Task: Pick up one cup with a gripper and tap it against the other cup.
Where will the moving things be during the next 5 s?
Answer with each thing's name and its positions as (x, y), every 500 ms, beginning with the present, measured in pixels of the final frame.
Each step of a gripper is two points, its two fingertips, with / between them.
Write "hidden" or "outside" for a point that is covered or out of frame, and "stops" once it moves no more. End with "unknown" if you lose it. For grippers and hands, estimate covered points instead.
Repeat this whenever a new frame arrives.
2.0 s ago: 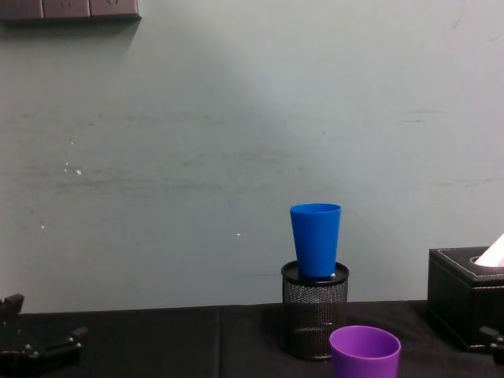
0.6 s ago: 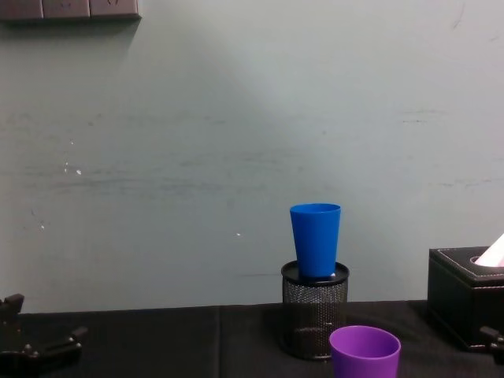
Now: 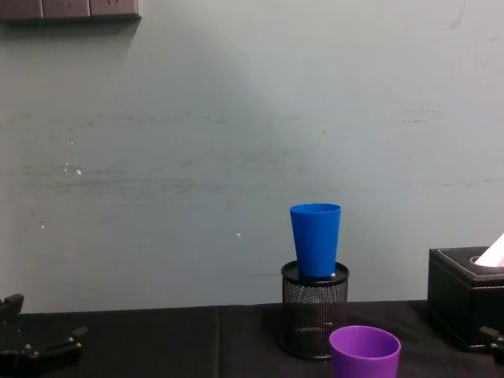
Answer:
purple plastic cup: (363, 372) (363, 372) (363, 372) (363, 372) (363, 372) (363, 372) (363, 372) (363, 372) (363, 372) (364, 371) (360, 341)
robot's right gripper: (486, 335)/outside (486, 335)/outside (486, 335)/outside (486, 335)/outside (483, 338)/outside (457, 347)/(500, 310) (404, 355)/(441, 321) (374, 373)/(411, 339) outside/(389, 346) (337, 369)/(374, 340) (335, 337)/(364, 316)

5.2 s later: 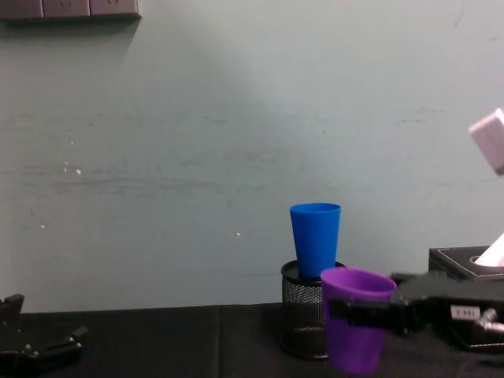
purple plastic cup: (357, 321) (348, 290) stops
robot's right gripper: (332, 304)/(361, 284) (324, 276)/(352, 254) stops

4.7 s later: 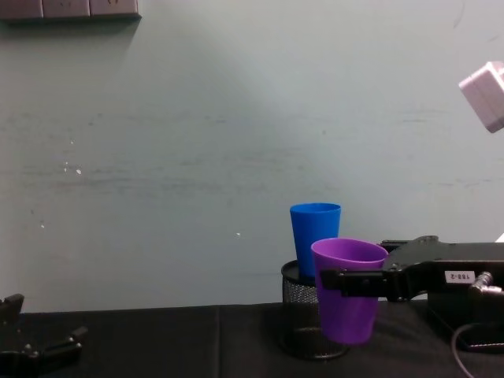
purple plastic cup: (348, 291) (348, 291) (348, 291) (340, 292) (331, 269) (328, 257) (327, 247) (325, 243) stops
robot's right gripper: (324, 277)/(352, 255) (324, 277)/(352, 255) (324, 277)/(352, 255) (316, 279)/(344, 257) (308, 256)/(335, 236) (305, 244)/(332, 226) (305, 234)/(333, 219) (304, 228)/(331, 215) stops

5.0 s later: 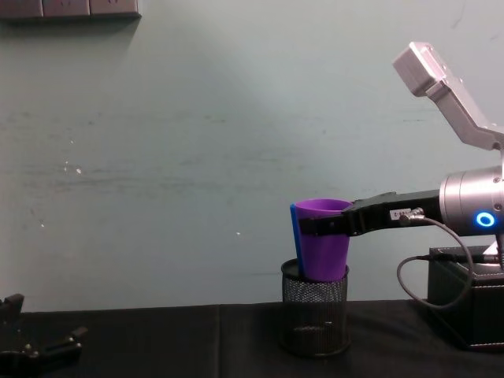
purple plastic cup: (324, 240) (324, 240) (324, 240) (324, 240) (324, 240) (324, 240) (324, 240) (324, 240) (325, 243) (333, 258) (340, 274)
robot's right gripper: (303, 226)/(330, 213) (303, 226)/(330, 213) (303, 226)/(330, 213) (303, 226)/(330, 213) (303, 226)/(330, 213) (303, 226)/(330, 213) (303, 226)/(330, 213) (303, 226)/(330, 213) (303, 226)/(330, 213) (303, 225)/(330, 212) (314, 236)/(341, 221)

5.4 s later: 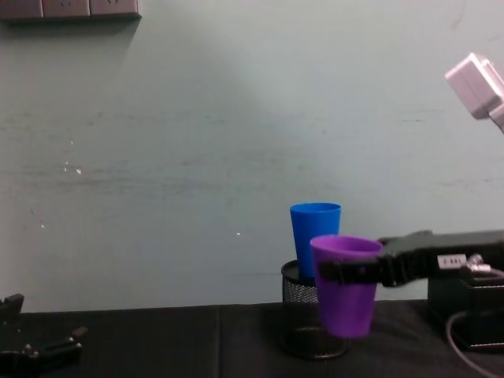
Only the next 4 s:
purple plastic cup: (346, 286) (349, 321) (352, 357) (351, 370) (352, 373) (357, 376) stops
robot's right gripper: (322, 270)/(350, 253) (329, 328)/(357, 303) (329, 350)/(357, 324) (328, 367)/(354, 340) (324, 374)/(358, 339) (326, 325)/(365, 295) (383, 273)/(435, 250) (424, 318)/(480, 283) (427, 316)/(483, 282)

